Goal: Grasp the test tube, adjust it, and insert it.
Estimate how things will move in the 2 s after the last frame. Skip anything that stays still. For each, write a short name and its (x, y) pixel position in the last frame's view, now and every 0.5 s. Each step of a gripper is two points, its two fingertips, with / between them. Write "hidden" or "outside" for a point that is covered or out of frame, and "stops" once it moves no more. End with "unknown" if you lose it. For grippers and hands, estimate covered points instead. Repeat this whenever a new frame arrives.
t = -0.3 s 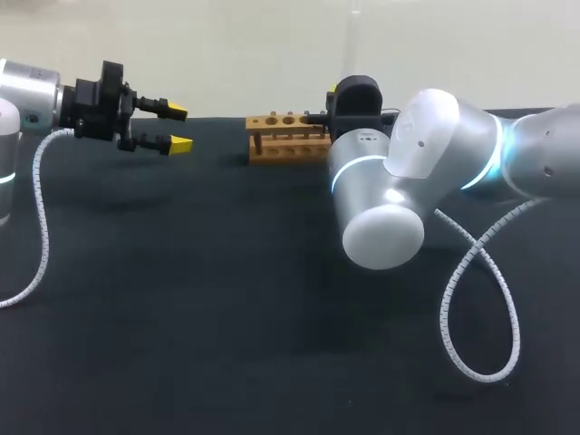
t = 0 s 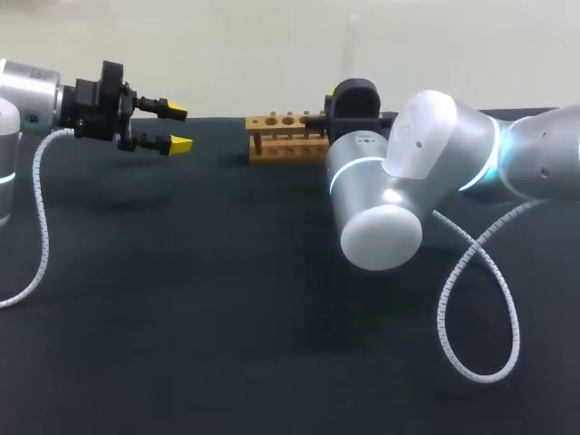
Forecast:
clear test tube: (346, 71) (344, 79) (342, 87) (340, 94) (338, 102)
robot's right gripper: (336, 95)/(347, 95) (334, 102)/(345, 102) (332, 104)/(349, 104) (329, 101)/(352, 101) (315, 104)/(364, 104)

